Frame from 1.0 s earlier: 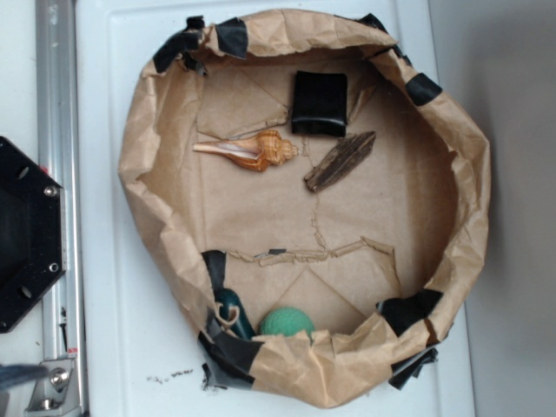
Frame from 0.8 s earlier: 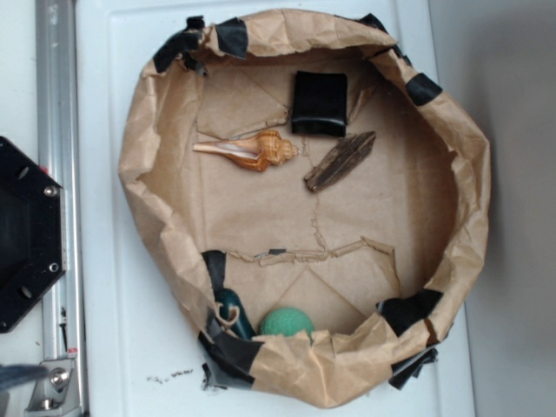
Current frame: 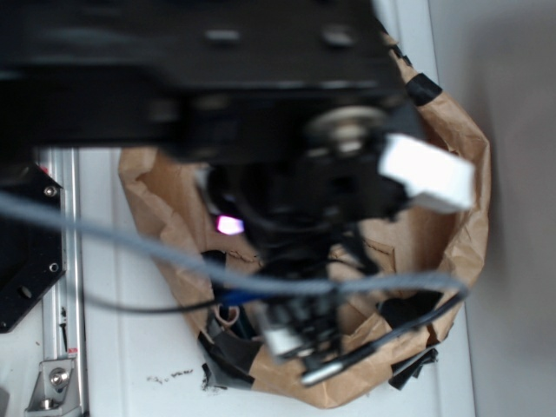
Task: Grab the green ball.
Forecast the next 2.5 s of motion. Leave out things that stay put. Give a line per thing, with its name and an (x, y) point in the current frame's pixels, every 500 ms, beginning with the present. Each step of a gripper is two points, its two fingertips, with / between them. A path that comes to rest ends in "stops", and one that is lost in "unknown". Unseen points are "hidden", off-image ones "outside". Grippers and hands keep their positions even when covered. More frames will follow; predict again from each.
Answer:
green ball: hidden (287, 333) (283, 332) (288, 331) (294, 317) (278, 285)
robot's right gripper: (225, 228)/(265, 336) (267, 256)/(324, 332) (248, 302)/(310, 365) (266, 334)/(318, 402) (302, 336)/(328, 389) (290, 315)/(305, 355)

